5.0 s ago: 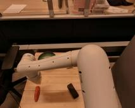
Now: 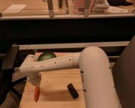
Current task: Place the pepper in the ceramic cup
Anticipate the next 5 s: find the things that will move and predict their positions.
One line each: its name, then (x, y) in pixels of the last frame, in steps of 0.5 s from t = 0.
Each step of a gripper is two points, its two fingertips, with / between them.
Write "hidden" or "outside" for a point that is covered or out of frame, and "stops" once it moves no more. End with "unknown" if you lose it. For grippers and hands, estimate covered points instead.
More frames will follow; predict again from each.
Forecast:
robot's right gripper: (43, 87)/(28, 88) (44, 89)/(28, 90) (42, 90)/(30, 91) (38, 91)/(35, 91) (40, 90)/(38, 90) (40, 89)/(38, 89) (41, 89)/(39, 89) (43, 89)/(38, 88) (44, 88)/(37, 88) (44, 88)/(36, 87) (46, 88)/(34, 87)

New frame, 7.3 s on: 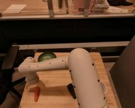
red pepper: (37, 94) (37, 94) (36, 94) (38, 92) (39, 91) (40, 90) (43, 89) (45, 86) (48, 83) (51, 80) (54, 78)
robot's right gripper: (42, 91)/(26, 91) (40, 92)/(30, 93) (36, 93)/(35, 93) (38, 90)/(37, 90) (39, 90)/(38, 90) (40, 89)/(39, 88) (42, 88)/(39, 88) (46, 86)/(43, 86) (49, 81)/(47, 80) (51, 79)/(50, 78) (54, 77)/(53, 77)

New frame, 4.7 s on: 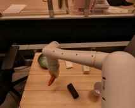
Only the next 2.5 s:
red pepper: (52, 79) (55, 77) (57, 76) (57, 76) (59, 76) (63, 75)
robot's right gripper: (53, 78)/(52, 78) (56, 76)/(55, 76) (59, 76)/(55, 75) (61, 77)/(55, 74) (63, 76)/(60, 75) (66, 75)/(64, 74)

